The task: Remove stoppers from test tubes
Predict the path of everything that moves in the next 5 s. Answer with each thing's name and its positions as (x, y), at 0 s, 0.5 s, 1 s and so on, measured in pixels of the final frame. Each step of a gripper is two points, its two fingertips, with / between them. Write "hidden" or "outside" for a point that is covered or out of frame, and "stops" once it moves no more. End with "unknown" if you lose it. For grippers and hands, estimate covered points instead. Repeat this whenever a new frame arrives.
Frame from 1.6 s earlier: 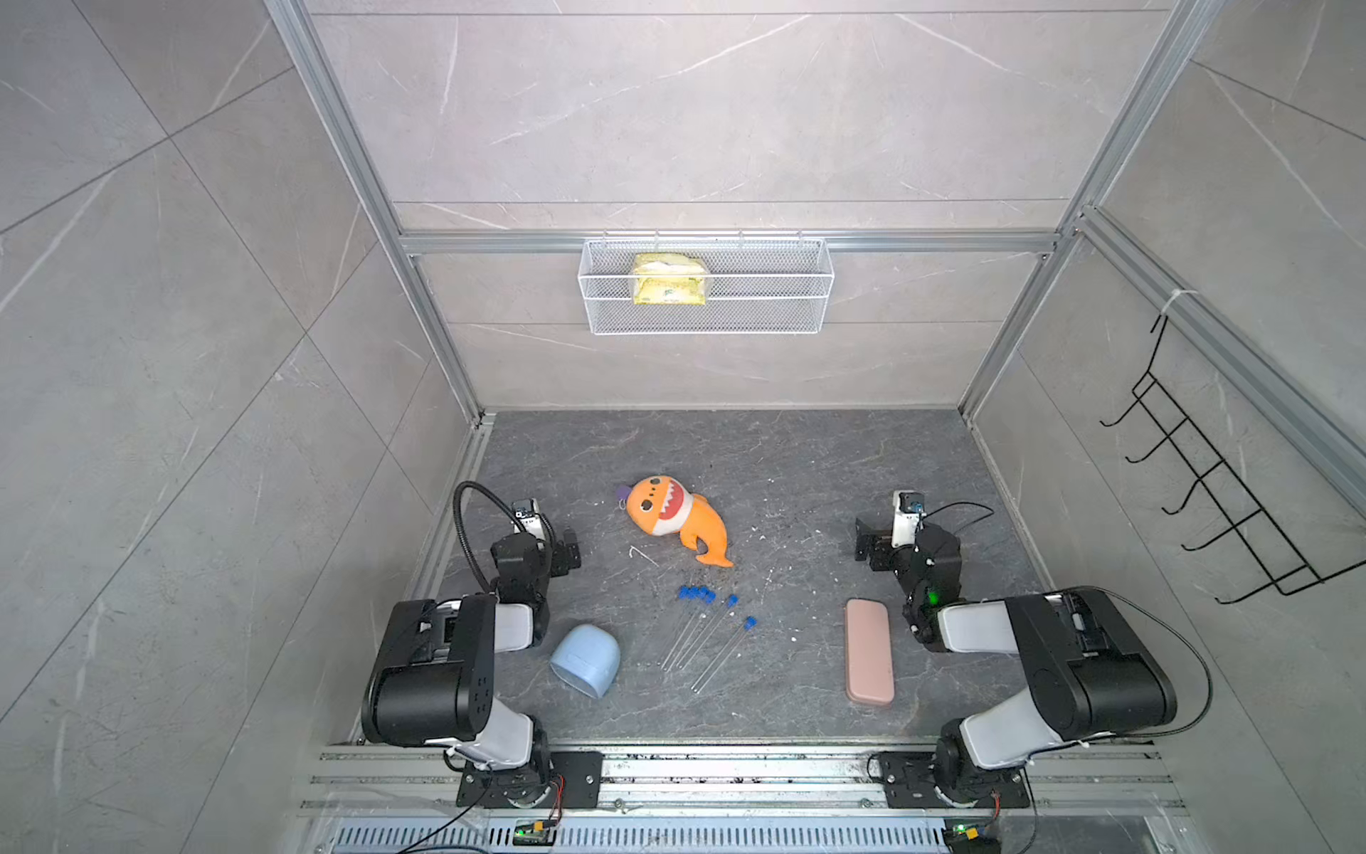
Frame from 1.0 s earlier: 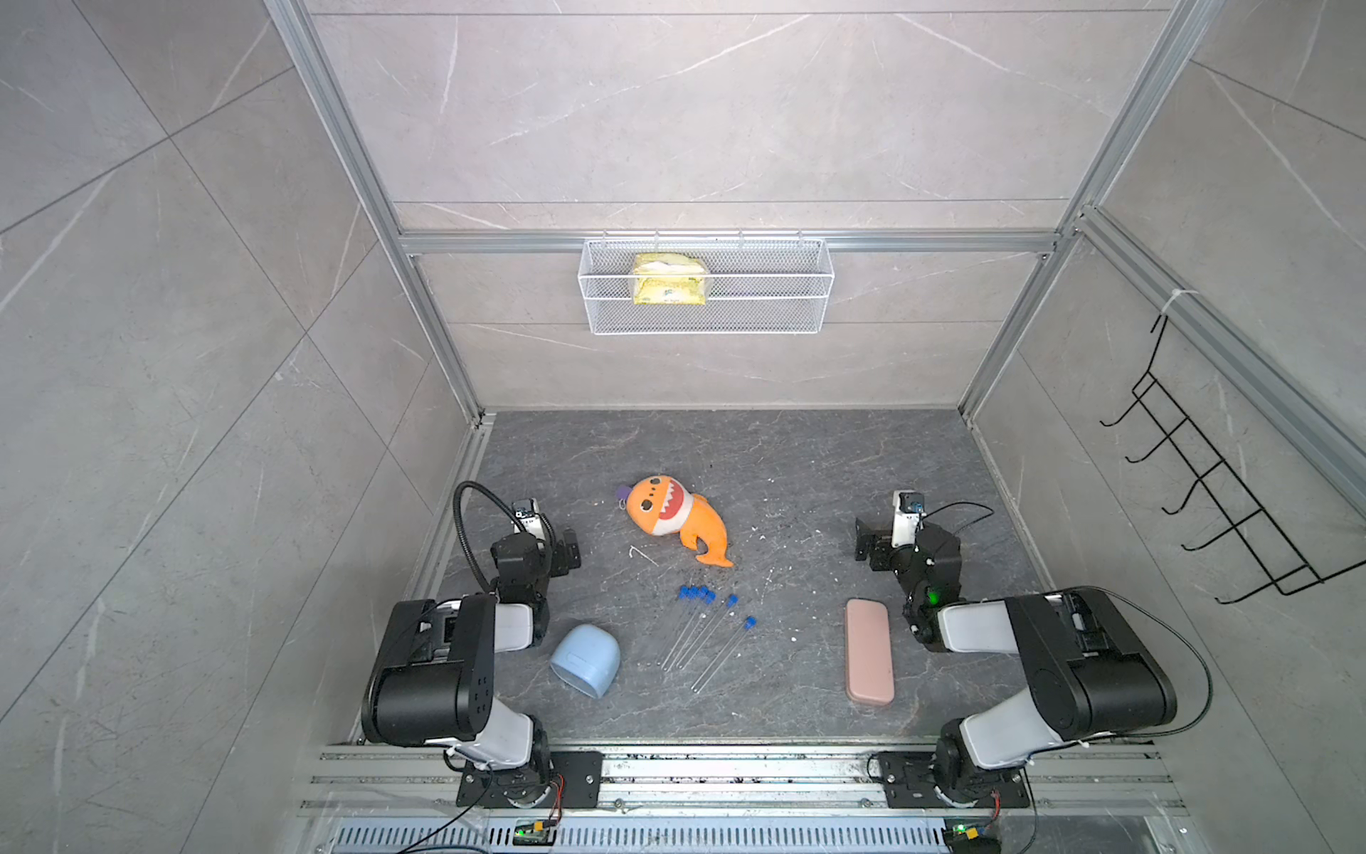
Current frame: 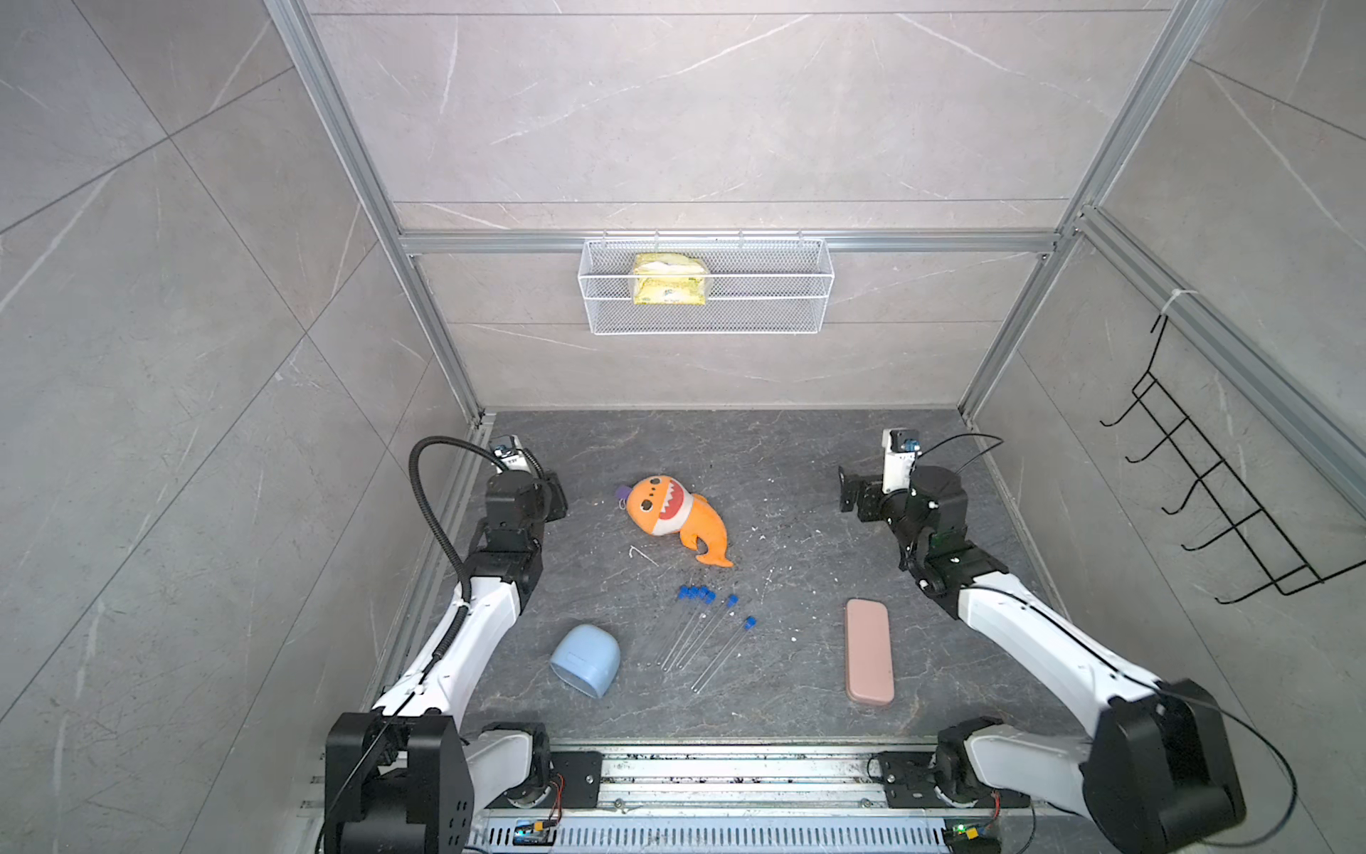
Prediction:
robot's left gripper: (519, 483)/(553, 474) (630, 548)/(659, 554) (709, 605)/(729, 616) (716, 625)/(736, 634) (710, 643)/(732, 654) (710, 652)/(731, 662) (715, 653)/(728, 659) (716, 654)/(723, 657) (717, 654)/(723, 657) (724, 622)/(730, 626) (737, 573)/(741, 577)
robot's right gripper: (841, 469)/(895, 464) (797, 510)/(846, 508) (834, 527)/(846, 527) (815, 535)/(854, 535) (818, 538)/(848, 550) (807, 550)/(836, 560) (806, 551)/(835, 561) (804, 551)/(834, 560) (803, 551)/(833, 560) (807, 546)/(835, 554) (793, 528)/(813, 534)

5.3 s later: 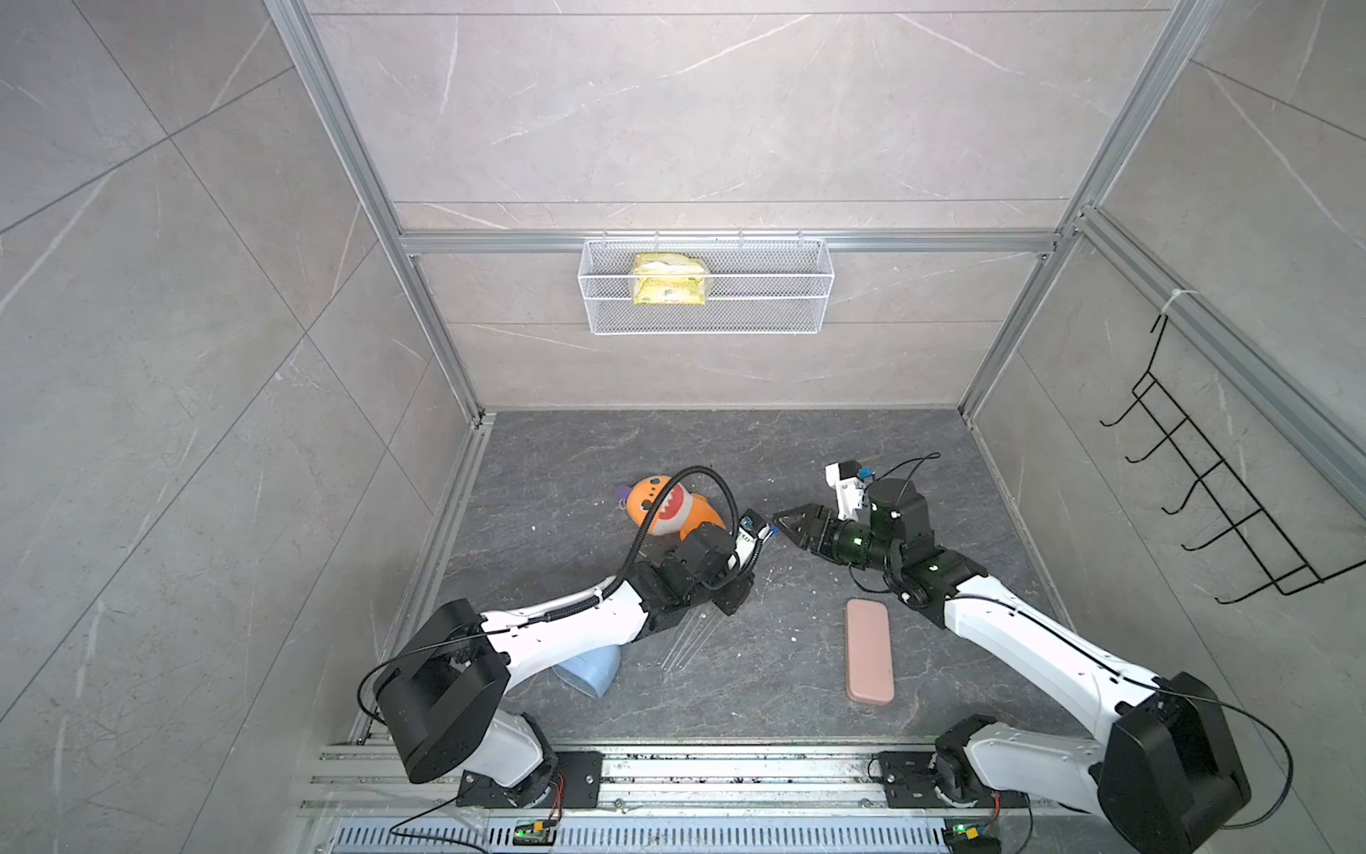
blue stopper: (775, 529) (777, 529) (779, 529) (779, 529) (779, 527) (781, 527) (781, 527) (783, 527) (800, 521) (830, 517) hidden
robot's left gripper: (745, 564)/(750, 569) (752, 564)/(757, 569) (754, 564)/(758, 568) (756, 563)/(761, 567) (756, 561)/(761, 566) (756, 562)/(761, 566) (757, 563)/(762, 567) (757, 564)/(762, 568) (751, 559)/(755, 563) (749, 553)/(754, 557) (773, 524)/(778, 526)
robot's right gripper: (773, 518)/(789, 527) (770, 509)/(784, 518) (766, 506)/(776, 514) (766, 507)/(772, 513) (766, 509)/(771, 513) (767, 511)/(770, 514) (768, 511)/(771, 514) (771, 513)/(775, 515) (783, 503)/(786, 506) (816, 495)/(820, 497) (863, 510)/(869, 513)

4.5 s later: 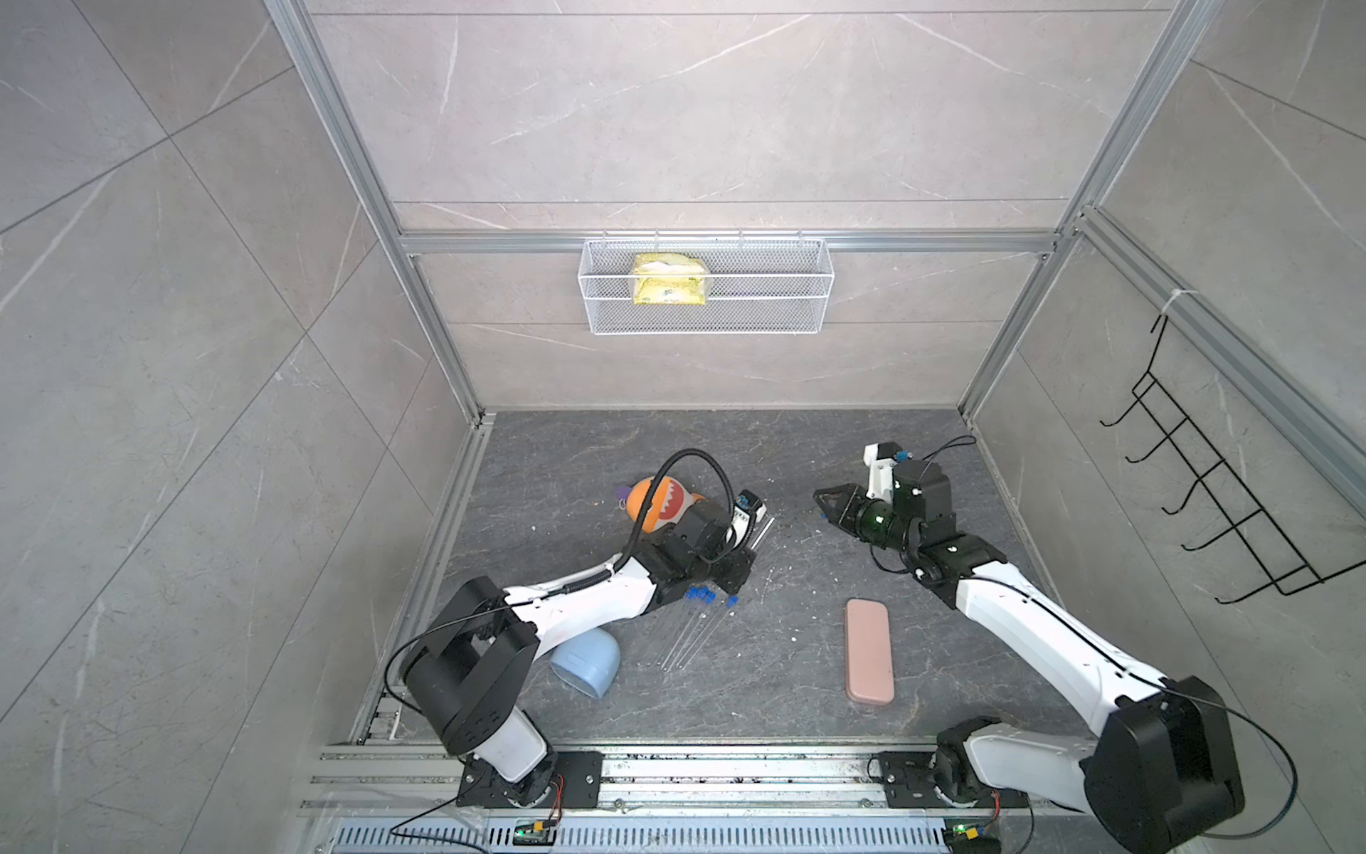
blue stopper: (830, 517) hidden hidden hidden hidden hidden hidden (823, 568) stops
robot's left gripper: (749, 553)/(754, 557) (773, 524)/(778, 526) (755, 532)/(761, 534) (747, 532)/(765, 539) (752, 505)/(776, 514) (726, 514)/(751, 525) (712, 513)/(738, 523) (706, 519)/(732, 528) (705, 575)/(728, 586) (707, 620)/(727, 628) (705, 620)/(723, 627)
robot's right gripper: (816, 495)/(820, 497) (863, 510)/(869, 513) (858, 516)/(864, 519) (850, 522)/(855, 524) (828, 536)/(834, 539) (812, 543)/(823, 547) (809, 540)/(823, 546) (802, 520)/(821, 527) (820, 510)/(840, 515) (816, 531)/(836, 535) (815, 532)/(835, 535)

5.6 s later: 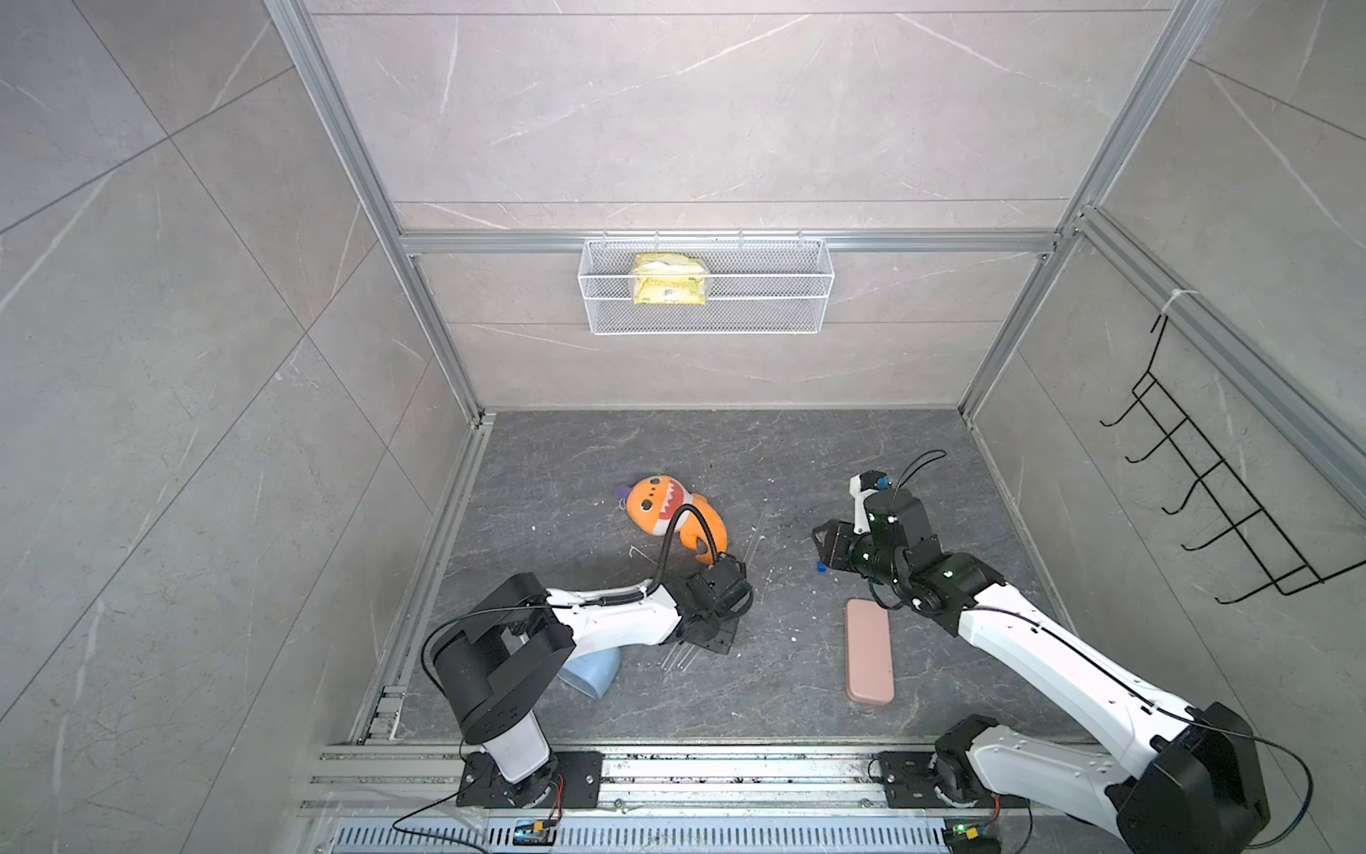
clear test tube: (704, 638) (704, 638) (709, 636) (709, 632) (724, 589) (751, 569) (762, 560) stops
robot's left gripper: (707, 627)/(722, 633) (708, 630)/(720, 634) (708, 629)/(715, 631) (709, 619)/(715, 622) (728, 579)/(733, 583) (755, 559)/(760, 563) (764, 555)/(769, 559) stops
robot's right gripper: (813, 533)/(834, 537) (812, 534)/(833, 538) (812, 535)/(833, 538) (814, 532)/(835, 536) (820, 510)/(840, 513) (788, 506)/(807, 511) (777, 499)/(791, 507) (770, 505)/(779, 511) stops

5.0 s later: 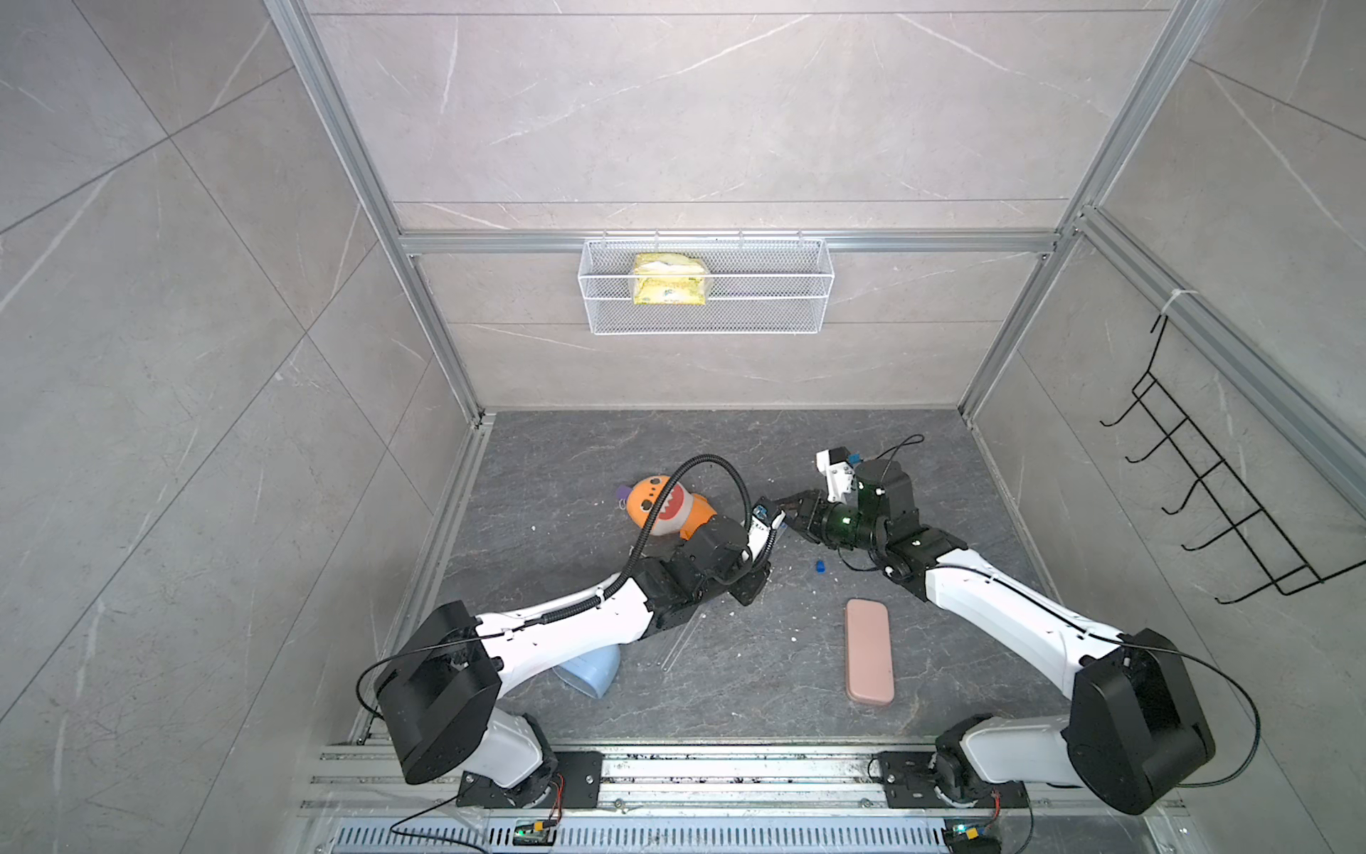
clear test tube: (762, 557) (762, 557) (760, 559) (743, 559) (777, 527) hidden hidden (753, 517) stops
blue stopper: (785, 519) (788, 519) (792, 521) (826, 508) hidden hidden hidden hidden hidden hidden hidden
robot's left gripper: (763, 550)/(768, 555) (763, 550)/(768, 555) (762, 551)/(767, 555) (743, 558)/(748, 562) (778, 528)/(784, 531) (765, 489)/(771, 491) (752, 494)/(757, 495) (745, 501)/(759, 504) (743, 491)/(768, 498) (746, 474)/(776, 485) (702, 522)/(732, 533)
robot's right gripper: (770, 507)/(774, 510) (773, 507)/(778, 509) (777, 508)/(781, 511) (811, 490)/(813, 493) (861, 488)/(866, 491) (871, 497)/(876, 500) (866, 506)/(872, 508) (863, 512)/(868, 514) (860, 512)/(866, 515) (842, 522)/(847, 525) (830, 534)/(835, 537)

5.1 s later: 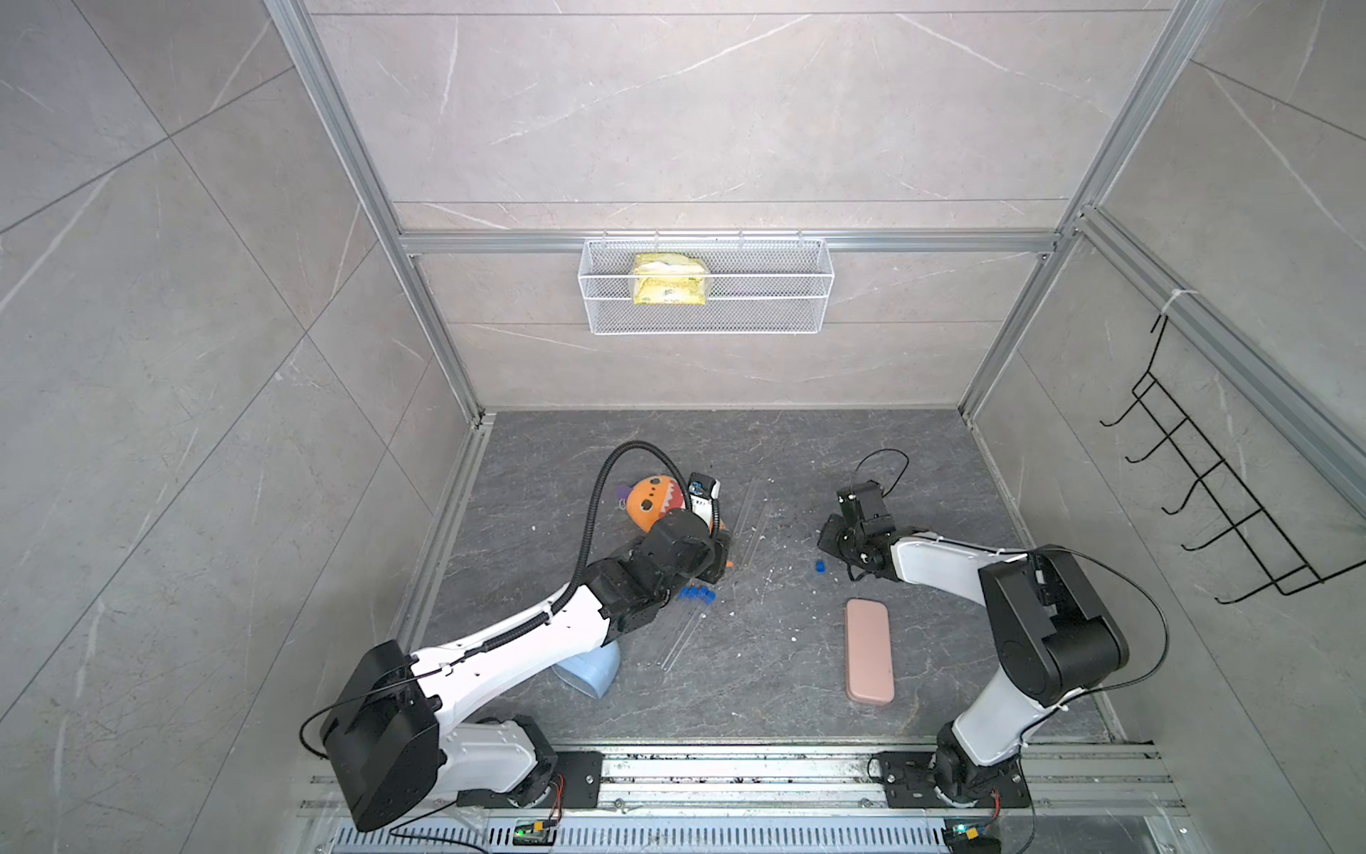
robot's left gripper: (697, 521)/(728, 532) (695, 520)/(726, 530) (696, 521)/(727, 531) (696, 521)/(727, 531) (690, 535)/(720, 544) (685, 584)/(712, 591) (690, 597)/(712, 602) (701, 606)/(719, 611) (697, 613)/(712, 617) (694, 625)/(707, 629) (696, 627)/(704, 629)
robot's right gripper: (830, 536)/(835, 539) (831, 535)/(836, 538) (827, 531)/(836, 535) (825, 529)/(838, 535) (826, 491)/(849, 499) (824, 514)/(848, 520) stops

